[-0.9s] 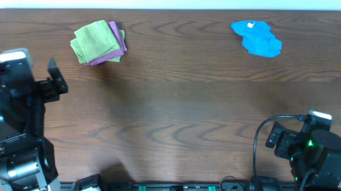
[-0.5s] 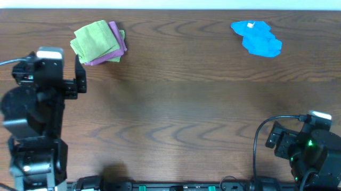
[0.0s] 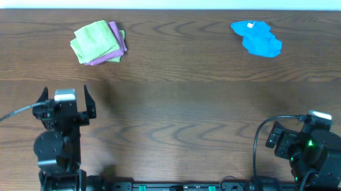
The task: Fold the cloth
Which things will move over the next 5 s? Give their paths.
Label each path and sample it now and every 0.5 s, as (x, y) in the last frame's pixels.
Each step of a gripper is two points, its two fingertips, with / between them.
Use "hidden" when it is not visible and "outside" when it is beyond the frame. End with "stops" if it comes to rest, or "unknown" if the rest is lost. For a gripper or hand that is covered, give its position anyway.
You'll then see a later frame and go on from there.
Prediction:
robot's left gripper: (48, 89)/(85, 87) (61, 107)/(92, 104) (67, 114)/(95, 107) (68, 117)/(94, 109) stops
robot's right gripper: (274, 122)/(310, 132) (274, 122)/(310, 132) (274, 122)/(310, 132) (274, 122)/(310, 132) (274, 122)/(310, 132) (274, 122)/(310, 132) (274, 122)/(310, 132) (285, 112)/(325, 122) (271, 119)/(307, 126) (258, 118)/(289, 124) (252, 123)/(282, 127)

